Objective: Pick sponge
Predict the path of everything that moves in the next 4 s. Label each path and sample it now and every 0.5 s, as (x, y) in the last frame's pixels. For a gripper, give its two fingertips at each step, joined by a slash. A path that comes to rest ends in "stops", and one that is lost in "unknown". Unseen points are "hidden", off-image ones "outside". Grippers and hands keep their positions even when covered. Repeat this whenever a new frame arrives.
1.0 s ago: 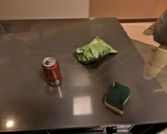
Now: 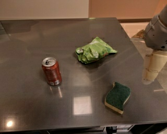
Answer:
green and yellow sponge: (118, 98) (118, 98) (118, 98) (118, 98) (118, 98) (117, 98) (117, 95) (117, 91) (115, 83)
robot gripper: (131, 40)/(146, 83) (118, 49)/(143, 92) (108, 60)/(141, 100) (104, 71)/(141, 108) (102, 80)/(141, 114) (104, 89)/(130, 111) (106, 90)/(125, 107) (107, 86)/(125, 102) (104, 77)/(122, 94)

